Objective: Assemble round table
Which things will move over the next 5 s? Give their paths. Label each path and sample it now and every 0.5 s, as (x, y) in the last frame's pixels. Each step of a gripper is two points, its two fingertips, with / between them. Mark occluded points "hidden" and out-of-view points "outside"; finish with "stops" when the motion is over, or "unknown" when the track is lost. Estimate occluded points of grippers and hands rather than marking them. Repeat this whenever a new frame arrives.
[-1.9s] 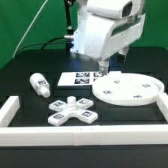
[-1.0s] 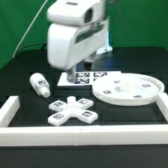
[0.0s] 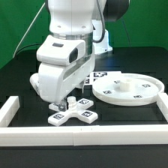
white cross-shaped table base: (72, 110) (71, 110) (73, 97) (75, 81) (75, 75) (73, 72) (71, 73) (70, 78) (69, 82) stops
gripper: (64, 109)/(76, 96) (64, 109)/(72, 100) (68, 94)/(72, 90) (71, 73)/(75, 70) (70, 65)/(74, 63) (70, 66)/(74, 64) (65, 68)/(69, 66) (64, 74)/(68, 72) (64, 78)/(68, 75) (67, 71)/(80, 65) (87, 70)/(102, 64)

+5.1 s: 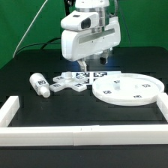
white round tabletop: (128, 89) (128, 89) (128, 89) (128, 89) (127, 89) (122, 91) (119, 93) (116, 96) (117, 103) (120, 110) (120, 111)
gripper: (87, 70)/(102, 64) (103, 72)/(120, 66) (114, 79)/(133, 73) (117, 88)/(136, 82) (120, 89)/(135, 84) (115, 90)/(126, 85) (113, 90)/(125, 84) (110, 98)/(122, 91) (109, 102)/(121, 95) (112, 110)/(126, 104) (113, 112)/(126, 106)

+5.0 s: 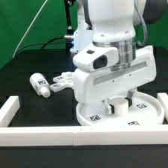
white cylindrical table leg: (40, 85) (40, 85) (40, 85) (40, 85) (40, 85) (40, 85) (40, 85) (40, 85) (39, 85) (36, 85) (36, 83)
gripper: (113, 112)/(126, 106) (109, 113)/(129, 105) (98, 99)/(121, 91) (87, 98)/(110, 90) (73, 90)/(97, 83) (62, 84)/(85, 77) (57, 81)/(79, 74) (32, 84)/(52, 76) (28, 89)/(49, 81) (31, 90)/(44, 85) (35, 88)/(44, 84)

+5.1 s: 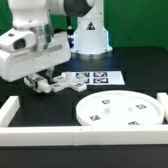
white cylindrical table leg: (36, 82) (54, 74) (65, 74) (82, 72) (94, 71) (103, 70) (113, 68) (121, 69) (113, 74) (110, 81) (109, 82)
gripper: (37, 85)/(46, 82) (58, 76)/(63, 72) (80, 75)/(79, 72) (84, 74)/(80, 71) (100, 70)/(91, 69) (123, 64)/(112, 66) (127, 63)/(116, 65) (131, 66)/(119, 68) (122, 70)/(111, 73) (120, 77)/(109, 79) (119, 78)/(109, 80)

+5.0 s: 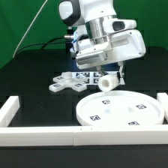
white cylindrical table leg: (109, 82) (93, 83) (93, 84) (92, 85) stops
gripper: (119, 78)/(109, 80) (101, 80)/(91, 81) (103, 82)/(93, 83) (107, 82)/(89, 83) (109, 71)/(90, 74) (113, 53)/(95, 58) (89, 5)/(69, 16) outside/(71, 9) (93, 0)/(85, 14) outside/(87, 13) (94, 33)/(114, 37)

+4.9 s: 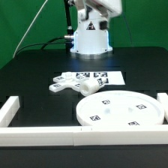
gripper: (88, 25)/(106, 31) (93, 34)/(117, 37) (81, 52)/(109, 49) (84, 53)/(112, 50) (83, 61)/(103, 57) (80, 64)/(96, 60) (87, 62)/(104, 60) (78, 74)/(96, 69) (74, 74)/(92, 70) (75, 78)/(92, 75) (79, 76)/(95, 75)

